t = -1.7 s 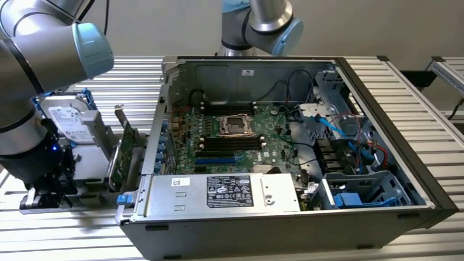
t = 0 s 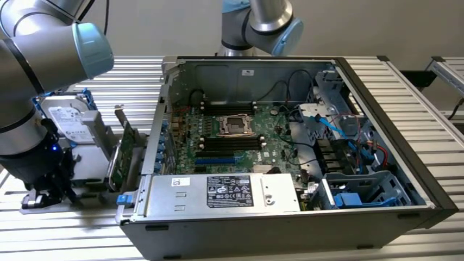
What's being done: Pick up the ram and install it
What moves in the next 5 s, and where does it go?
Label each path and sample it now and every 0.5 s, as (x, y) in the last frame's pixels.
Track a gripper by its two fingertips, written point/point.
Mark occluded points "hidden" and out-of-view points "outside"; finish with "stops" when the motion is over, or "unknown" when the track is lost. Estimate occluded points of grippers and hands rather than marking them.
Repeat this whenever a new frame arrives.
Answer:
green RAM stick: (64, 196) (64, 196) (64, 196) (63, 196) (57, 194) (50, 189) (44, 182) (42, 174) (43, 167) (45, 158) (47, 149)
gripper: (69, 200)/(68, 204) (69, 201)/(68, 203) (69, 201)/(68, 203) (68, 201)/(67, 202) (63, 196)/(62, 197) (57, 190)/(56, 192) (53, 183)/(52, 185) (52, 176)/(51, 178) (52, 169)/(51, 171) (55, 160)/(54, 162) (58, 151)/(57, 153)

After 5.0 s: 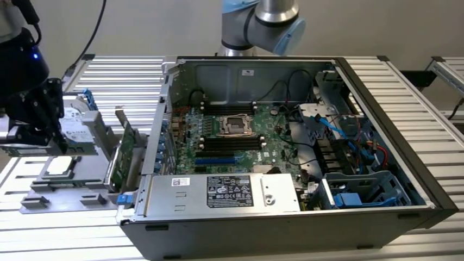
green RAM stick: (47, 149) (51, 139) (57, 129) (65, 118) (74, 110) (86, 105) (102, 102) (119, 99) (135, 96) (151, 93) (166, 90)
gripper: (58, 151)/(57, 153) (63, 141)/(62, 143) (69, 131)/(68, 133) (76, 120)/(75, 122) (87, 111)/(86, 113) (100, 106)/(99, 108) (115, 104)/(115, 106) (132, 101)/(131, 103) (149, 98)/(148, 100) (164, 94)/(164, 96) (179, 91)/(179, 93)

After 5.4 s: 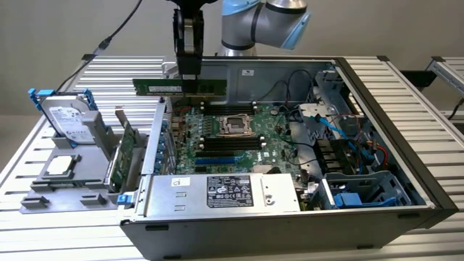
green RAM stick: (179, 87) (191, 84) (203, 81) (215, 78) (222, 76) (227, 73) (233, 71) (236, 69) (239, 68) stops
gripper: (189, 88)/(189, 90) (202, 85)/(202, 87) (213, 82)/(213, 84) (224, 79)/(224, 81) (233, 76)/(233, 78) (237, 73)/(238, 75) (240, 71)/(241, 72) (243, 68)/(243, 70) (245, 66)/(246, 67) (246, 67)/(246, 68) (245, 70)/(246, 71)

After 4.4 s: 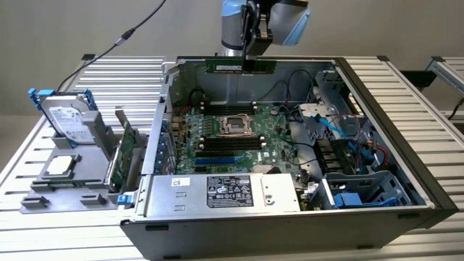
green RAM stick: (241, 67) (240, 69) (240, 70) (240, 71) (240, 72) (240, 73) (240, 74) (238, 78) (237, 82) (236, 86) (233, 90)
gripper: (246, 67)/(247, 68) (245, 69)/(246, 70) (245, 71)/(246, 72) (245, 71)/(246, 72) (245, 71)/(246, 73) (246, 72)/(246, 73) (245, 74)/(246, 75) (244, 78)/(244, 79) (242, 82)/(243, 83) (241, 86)/(242, 87) (239, 90)/(240, 91)

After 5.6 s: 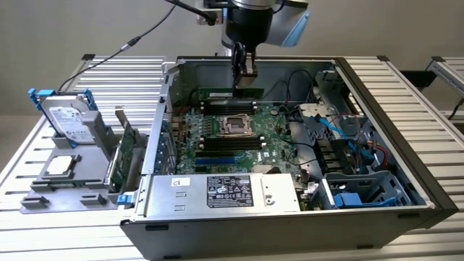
green RAM stick: (231, 94) (226, 97) (225, 100) (226, 104) (229, 107) (231, 111) (232, 113) (232, 116) (233, 118) (233, 122) (234, 125)
gripper: (237, 94)/(237, 95) (232, 97)/(232, 99) (230, 100)/(231, 102) (232, 104)/(232, 105) (235, 107)/(235, 108) (236, 111)/(237, 112) (237, 114)/(237, 115) (237, 116)/(237, 117) (237, 118)/(238, 120) (238, 121)/(238, 123) (239, 125)/(239, 126)

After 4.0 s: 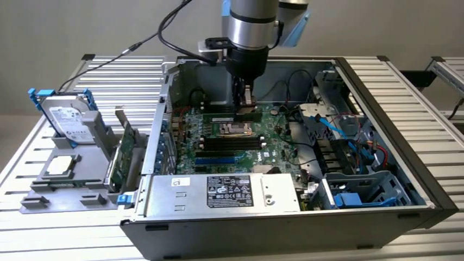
green RAM stick: (233, 118) (233, 122) (234, 125) (234, 128) (234, 132) (234, 134) (234, 136) stops
gripper: (237, 118)/(238, 120) (238, 121)/(238, 123) (239, 125)/(239, 126) (239, 129)/(240, 130) (239, 132)/(240, 133) (240, 134)/(240, 136) (240, 137)/(240, 138) stops

